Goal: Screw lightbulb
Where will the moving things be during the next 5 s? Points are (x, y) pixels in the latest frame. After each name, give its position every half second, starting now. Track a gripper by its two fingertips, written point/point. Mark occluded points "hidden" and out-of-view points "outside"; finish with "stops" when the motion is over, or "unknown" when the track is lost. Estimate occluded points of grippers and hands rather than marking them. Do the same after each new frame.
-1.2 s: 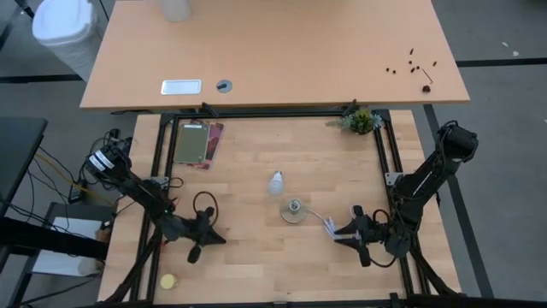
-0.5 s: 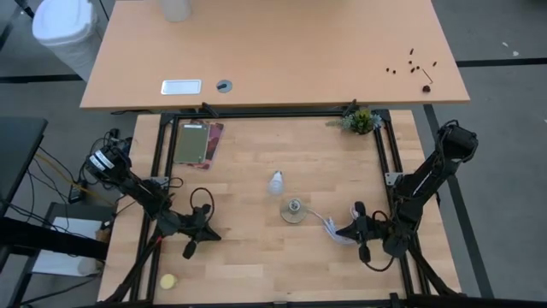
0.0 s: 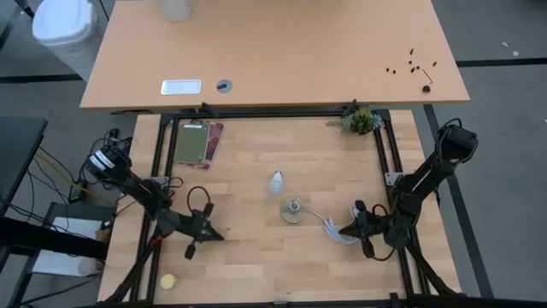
robot's left gripper: (223, 239)/(223, 240) (229, 242)/(228, 243) (223, 237)/(223, 237) (205, 220)/(204, 221) (206, 224)/(206, 224) (204, 218)/(203, 219) stops
robot's right gripper: (339, 232)/(339, 232) (340, 235)/(339, 233) (340, 235)/(339, 234) (340, 235)/(339, 234) (340, 235)/(340, 234) (340, 235)/(339, 234) (340, 235)/(339, 234) (340, 235)/(339, 234) (340, 235)/(339, 234) (344, 233)/(343, 231) (356, 217)/(356, 215)

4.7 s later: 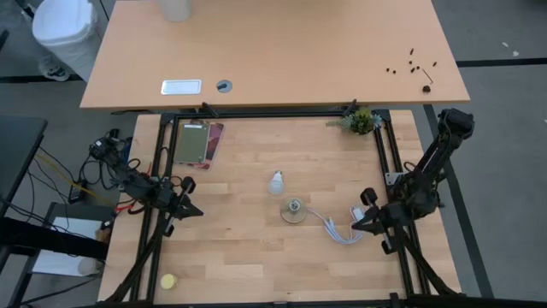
robot's right gripper: (351, 228)/(351, 226) (355, 204)/(354, 202) (353, 183)/(352, 182) (347, 167)/(347, 165) stops

